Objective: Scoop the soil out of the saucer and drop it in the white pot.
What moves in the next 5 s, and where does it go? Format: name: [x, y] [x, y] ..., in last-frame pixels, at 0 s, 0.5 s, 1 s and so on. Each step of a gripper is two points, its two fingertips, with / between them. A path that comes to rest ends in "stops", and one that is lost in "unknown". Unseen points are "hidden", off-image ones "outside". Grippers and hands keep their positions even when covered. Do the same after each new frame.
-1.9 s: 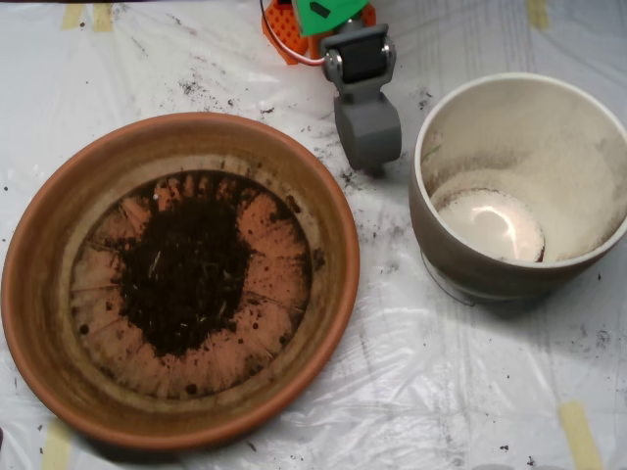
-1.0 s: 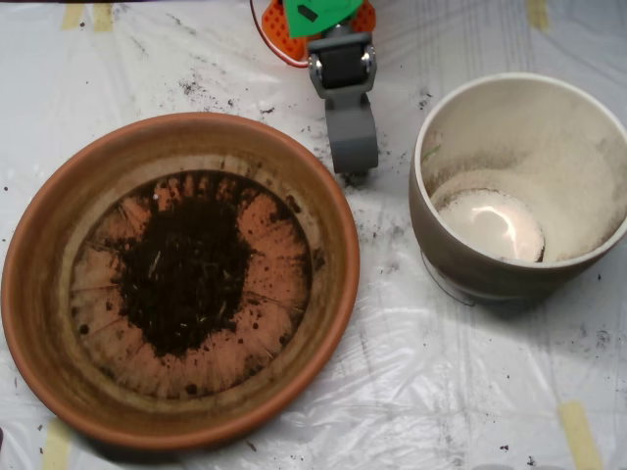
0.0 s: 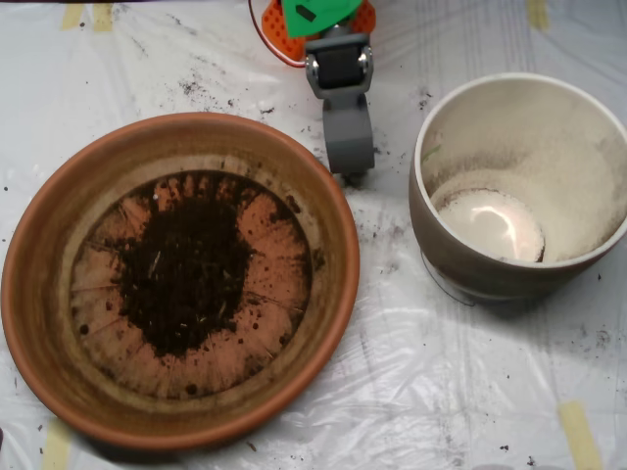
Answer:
gripper: [354, 168]/[354, 168] [357, 168]/[358, 170] [362, 140]/[365, 136] [274, 149]/[257, 155] [244, 158]/[212, 173] [195, 194]/[143, 226] [181, 219]/[119, 266] [176, 237]/[123, 289] [171, 246]/[158, 258] [170, 242]/[168, 244] [184, 233]/[183, 235]

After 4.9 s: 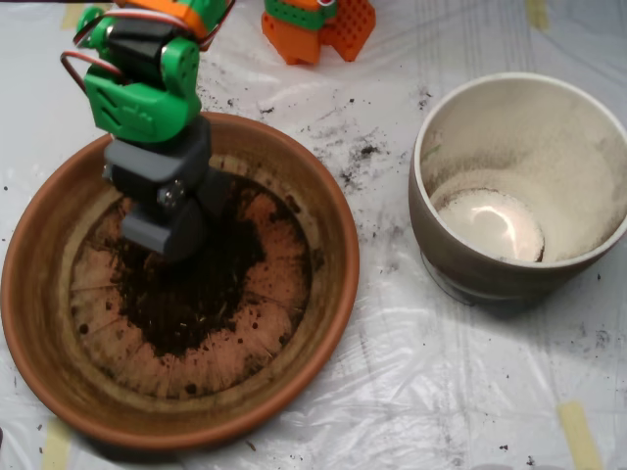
gripper: [176, 236]/[175, 237] [240, 211]/[240, 212] [377, 188]/[378, 189] [501, 118]/[502, 118] [519, 134]/[584, 134] [505, 124]/[624, 131] [400, 155]/[433, 197] [220, 189]/[145, 244] [208, 210]/[136, 282] [214, 236]/[155, 319] [210, 258]/[202, 269]

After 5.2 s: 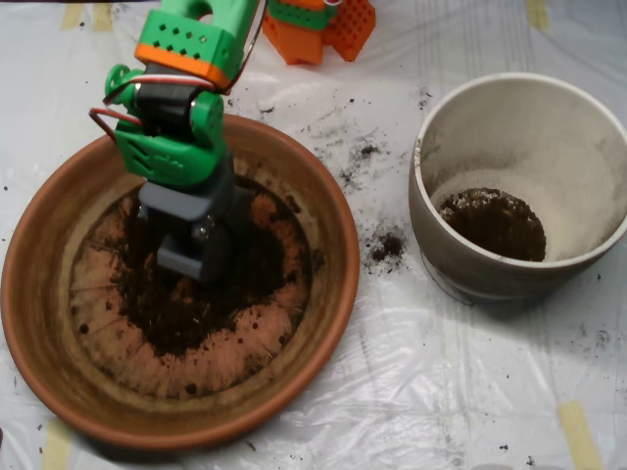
gripper: [208, 254]/[207, 256] [223, 200]/[222, 200] [366, 142]/[367, 143] [536, 97]/[537, 97] [544, 111]/outside [525, 119]/outside [348, 159]/[347, 209] [230, 181]/[173, 243] [192, 200]/[132, 261] [165, 208]/[105, 257] [158, 214]/[145, 225]

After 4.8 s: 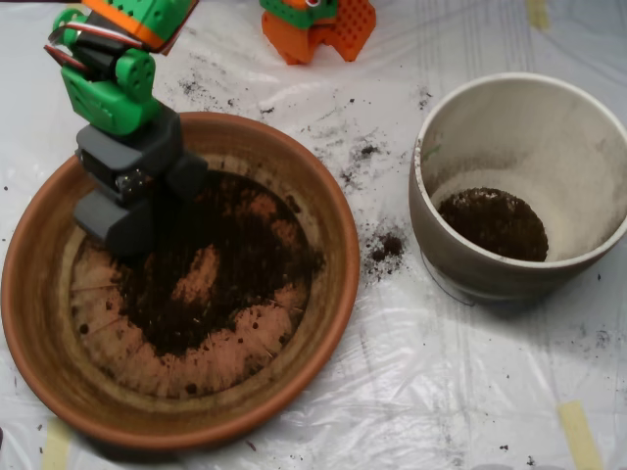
gripper: [154, 213]/[124, 236] [189, 211]/[188, 212] [209, 201]/[209, 201] [280, 163]/[280, 163] [438, 131]/[438, 131] [538, 133]/[603, 145] [514, 111]/outside [496, 88]/[617, 115] [321, 144]/[312, 207] [255, 191]/[234, 275] [236, 202]/[241, 296]

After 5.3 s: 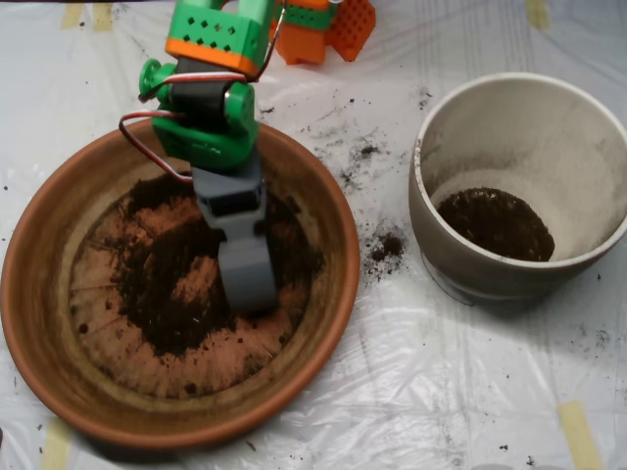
gripper: [241, 210]/[254, 304] [239, 233]/[247, 278] [244, 227]/[249, 264] [249, 217]/[250, 220] [260, 211]/[260, 212] [298, 187]/[298, 188] [380, 129]/[381, 129] [519, 111]/[522, 111] [527, 106]/outside [488, 121]/[596, 155] [308, 145]/[320, 204]

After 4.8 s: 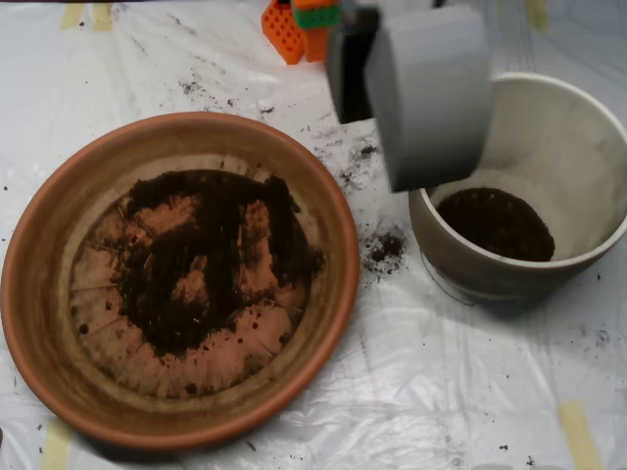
gripper: [379, 122]/[422, 166] [249, 177]/[238, 253] [226, 209]/[226, 305] [216, 227]/[221, 321] [208, 235]/[209, 274] [211, 226]/[210, 239] [221, 219]/[220, 219] [220, 209]/[220, 209] [319, 155]/[319, 155] [464, 129]/[464, 129] [521, 106]/[601, 116]

